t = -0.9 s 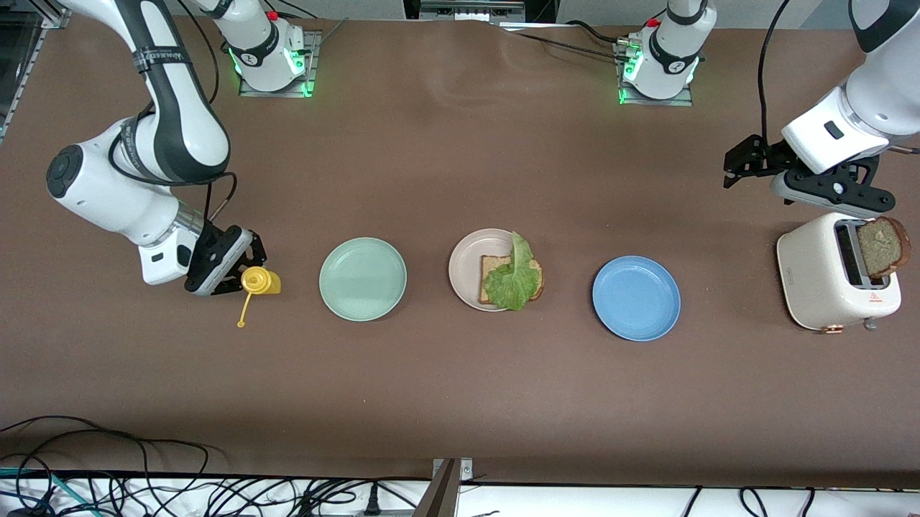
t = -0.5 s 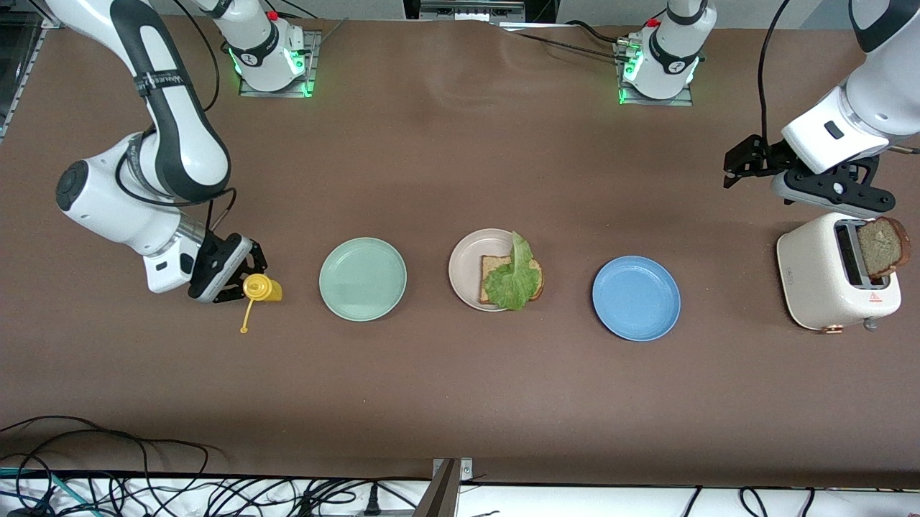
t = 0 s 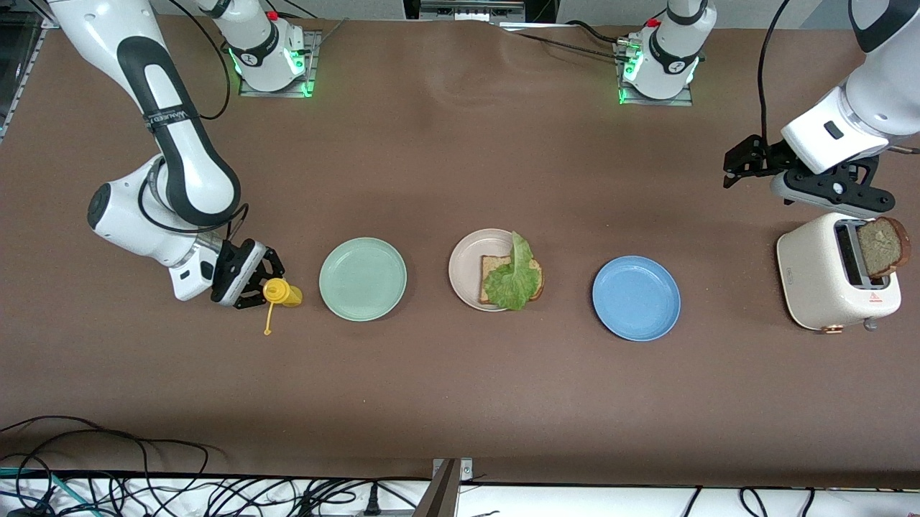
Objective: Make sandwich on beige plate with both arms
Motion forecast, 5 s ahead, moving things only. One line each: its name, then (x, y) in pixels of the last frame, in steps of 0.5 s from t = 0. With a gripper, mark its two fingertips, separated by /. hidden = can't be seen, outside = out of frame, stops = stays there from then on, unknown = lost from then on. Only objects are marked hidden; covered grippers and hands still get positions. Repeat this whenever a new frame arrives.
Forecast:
yellow mustard bottle: (283, 293) (292, 288) (298, 285) (296, 282) (292, 277) stops
robot's left gripper: (728, 182)/(783, 198) (728, 182)/(783, 198) (728, 182)/(783, 198) (728, 182)/(783, 198) (728, 182)/(783, 198) (728, 182)/(783, 198) (724, 186)/(779, 201) (782, 201)/(837, 209) (849, 221)/(903, 220) (873, 249)/outside (869, 246)/(911, 245)
robot's right gripper: (285, 297)/(289, 291) (293, 292)/(296, 286) (300, 286)/(303, 280) (297, 289)/(303, 277) (289, 291)/(301, 263) (274, 292)/(289, 255) (255, 285)/(273, 248) (240, 278)/(267, 245) (231, 258)/(270, 238) (198, 221)/(244, 211) (156, 188)/(208, 188)

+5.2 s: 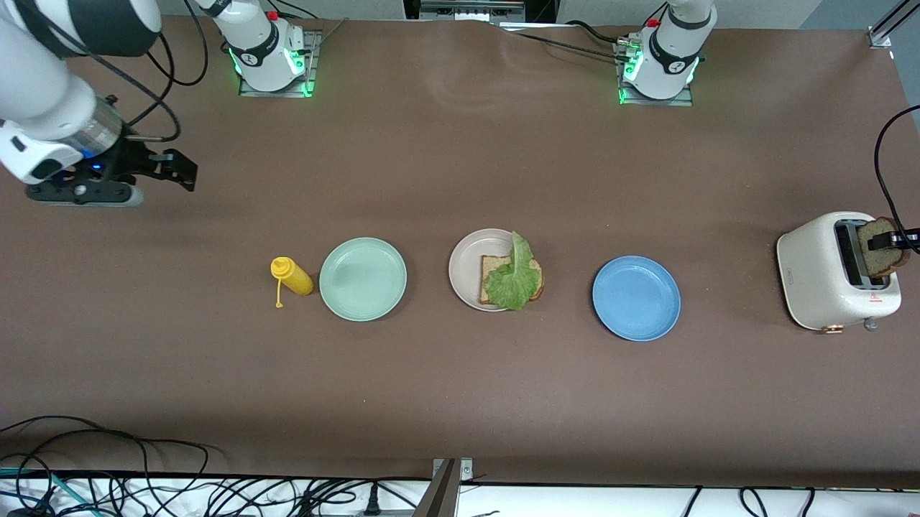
slice of brown bread: (881, 247) (884, 244) (869, 239) (815, 237) (662, 230) (558, 228) (522, 249) (490, 267) stops
robot's left gripper: (870, 245)/(899, 243) (881, 243)/(886, 243) (909, 223)/(914, 222) (828, 229)/(833, 230) (664, 212)/(667, 215) (540, 223)/(542, 225) (504, 250)/(506, 251) (496, 256)/(508, 264) (518, 268)/(542, 286) (577, 276)/(607, 299) (640, 254)/(688, 274)
robot's right gripper: (137, 186)/(191, 187) (100, 180)/(154, 185) (104, 181)/(160, 185) (115, 195)/(169, 198) (121, 207)/(174, 209) (128, 209)/(180, 212) (129, 213)/(182, 215) stops

